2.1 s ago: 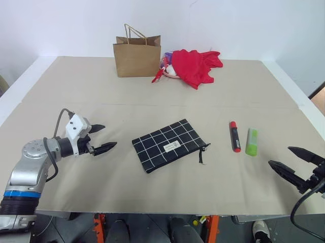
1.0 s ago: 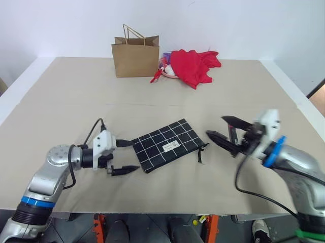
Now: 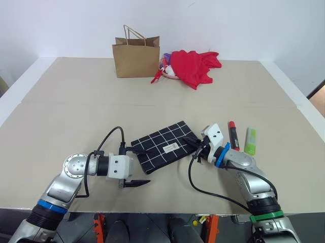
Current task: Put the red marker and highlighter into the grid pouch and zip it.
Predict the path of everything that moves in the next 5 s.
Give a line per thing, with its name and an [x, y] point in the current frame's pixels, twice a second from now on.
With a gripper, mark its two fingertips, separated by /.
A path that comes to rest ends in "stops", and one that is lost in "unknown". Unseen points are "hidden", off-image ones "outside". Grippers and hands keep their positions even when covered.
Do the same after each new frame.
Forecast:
black grid pouch: [168, 146] [168, 146] [167, 143] [167, 139] [169, 138] [171, 138] [171, 138] [173, 138] [175, 139] [177, 140] [181, 140]
left gripper: [150, 152]/[151, 181] [153, 150]/[154, 177] [162, 148]/[164, 159] [163, 149]/[163, 151] [163, 144]/[163, 146] [165, 139]/[164, 141] [163, 140]/[163, 142] [165, 139]/[165, 142] [167, 139]/[167, 141] [169, 139]/[169, 141] [172, 139]/[172, 142]
right gripper: [182, 138]/[184, 137] [182, 138]/[184, 137] [182, 138]/[184, 137] [184, 136]/[192, 128] [189, 141]/[201, 125] [194, 149]/[206, 130] [199, 144]/[203, 139] [188, 145]/[190, 142] [171, 143]/[172, 141] [154, 142]/[154, 140] [148, 144]/[148, 141]

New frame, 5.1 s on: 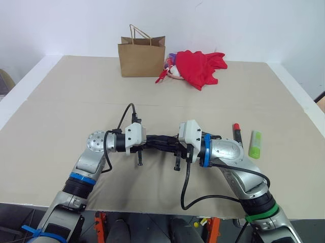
red-capped black marker: [238, 139] [239, 139] [239, 139] [239, 139] [235, 139] [223, 132] [216, 133] [220, 148] [223, 149] [217, 147] [204, 146]
right gripper: [146, 144]/[147, 141] [189, 142]/[201, 131] [224, 139]/[244, 129] [226, 141]/[245, 138] [225, 142]/[239, 141] [222, 138]/[229, 134] [221, 142]/[225, 133] [229, 156]/[231, 146] [232, 157]/[234, 147] [225, 155]/[226, 145] [207, 153]/[208, 142]

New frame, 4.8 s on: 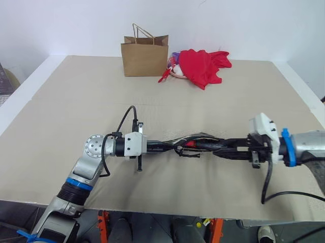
black grid pouch: [185, 143] [186, 144] [178, 140] [176, 139] [180, 140] [181, 141] [184, 143] [186, 146] stops
red-capped black marker: [207, 146] [199, 145] hidden hidden hidden hidden hidden hidden hidden hidden hidden
green highlighter: hidden [261, 146] [262, 147] [263, 147] [264, 147] [258, 139] [229, 129] [221, 152] [218, 151] [210, 148] [203, 145]
right gripper: [213, 153]/[214, 143] [199, 153]/[200, 141] [221, 148]/[229, 133] [241, 138]/[261, 130] [251, 147]/[270, 146] [254, 147]/[266, 146] [233, 140]/[240, 130] [231, 162]/[232, 149] [226, 161]/[227, 147] [212, 158]/[215, 142] [206, 161]/[208, 135]

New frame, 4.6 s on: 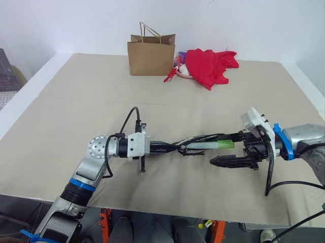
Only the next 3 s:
black grid pouch: [189, 144] [187, 144] [186, 144] [186, 144] [184, 145] [180, 146] [177, 147]
green highlighter: [209, 145] [201, 145] [196, 145] hidden hidden hidden hidden
left gripper: [177, 146]/[177, 148] [175, 145]/[175, 147] [173, 143]/[173, 145] [174, 142]/[174, 144] [170, 141]/[170, 147] [165, 141]/[165, 151] [159, 138]/[160, 154]
right gripper: [210, 161]/[213, 139] [205, 160]/[207, 134] [197, 160]/[198, 132] [181, 162]/[180, 143] [195, 154]/[196, 143] [212, 148]/[216, 138] [223, 145]/[231, 135]

